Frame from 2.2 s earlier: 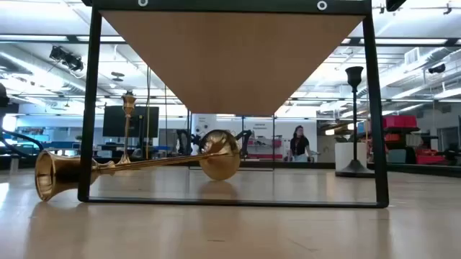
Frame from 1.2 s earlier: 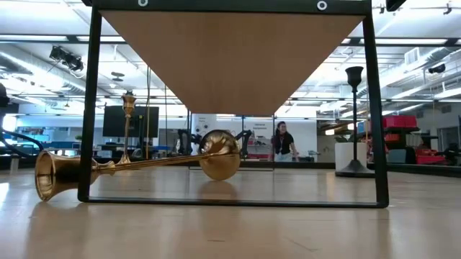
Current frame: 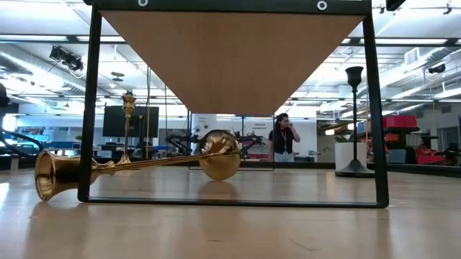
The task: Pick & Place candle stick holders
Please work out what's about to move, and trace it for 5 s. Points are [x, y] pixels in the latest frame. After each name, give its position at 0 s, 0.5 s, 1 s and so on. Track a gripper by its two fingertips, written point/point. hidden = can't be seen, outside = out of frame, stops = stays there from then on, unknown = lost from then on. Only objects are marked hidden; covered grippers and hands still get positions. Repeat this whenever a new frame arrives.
black candlestick holder: [355, 122] [355, 122] [355, 122] [354, 122] [355, 122] [355, 122] [354, 122] [354, 121] [341, 85] hidden hidden
robot's right gripper: outside outside [361, 56]/[361, 57] [362, 62]/[361, 66] [358, 70]/[357, 77] [345, 82]/[345, 87] [338, 92]/[340, 94] [339, 94]/[340, 94] [329, 75]/[329, 75] outside outside

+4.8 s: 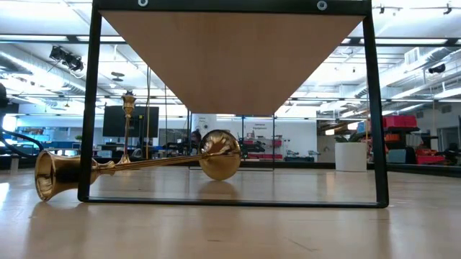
robot's left gripper: outside outside [214, 12]/outside [226, 11]/outside outside [225, 6]/[225, 6] [220, 31]/[220, 31] [219, 46]/[219, 45] [227, 60]/[227, 60] [226, 69]/[227, 67] [222, 62]/[224, 57]
robot's right gripper: outside outside outside outside outside outside outside/[249, 11] [262, 2]/[262, 16] stops

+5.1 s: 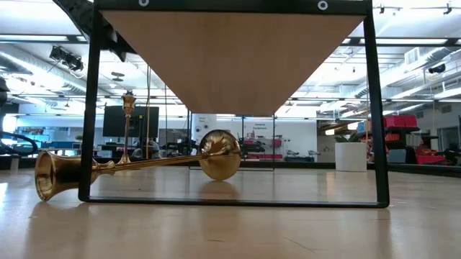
robot's left gripper: [218, 58]/[220, 51] [181, 45]/[182, 36] [138, 67]/[136, 57] [119, 86]/[121, 79] [108, 106]/[115, 104] [116, 116]/[125, 116] [123, 128]/[131, 129] [129, 128]/[129, 128] [122, 131]/[123, 131] [120, 126]/[130, 129] [125, 120]/[139, 124]

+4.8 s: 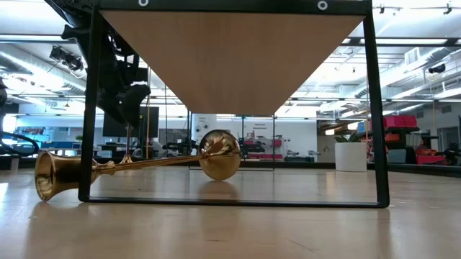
gold candlestick holder: [129, 132] [129, 132] [127, 132] [121, 131] [127, 83] hidden hidden hidden hidden hidden hidden
robot's left gripper: [124, 123]/[137, 126] [129, 118]/[143, 122] [131, 122]/[137, 123] [134, 123]/[137, 124] [143, 86]/[146, 85] outside outside outside outside outside outside
robot's right gripper: [260, 3]/[259, 17] [260, 3]/[259, 17] [260, 3]/[259, 17] [260, 3]/[259, 17] [259, 2]/[258, 17] outside/[249, 7] outside outside outside outside outside

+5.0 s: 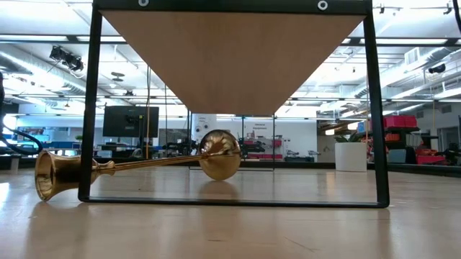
robot's right gripper: outside outside outside outside outside [251, 40]/[251, 40] [244, 67]/[244, 67] [241, 71]/[241, 71] [241, 77]/[242, 78] [240, 75]/[242, 77] [240, 60]/[245, 70]

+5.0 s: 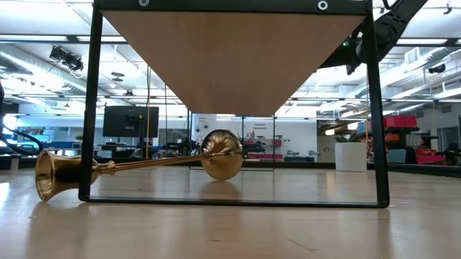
robot's right gripper: [240, 60]/[245, 70] [264, 43]/[268, 58] [337, 5]/[321, 34] outside/[404, 8] outside outside outside outside outside outside outside

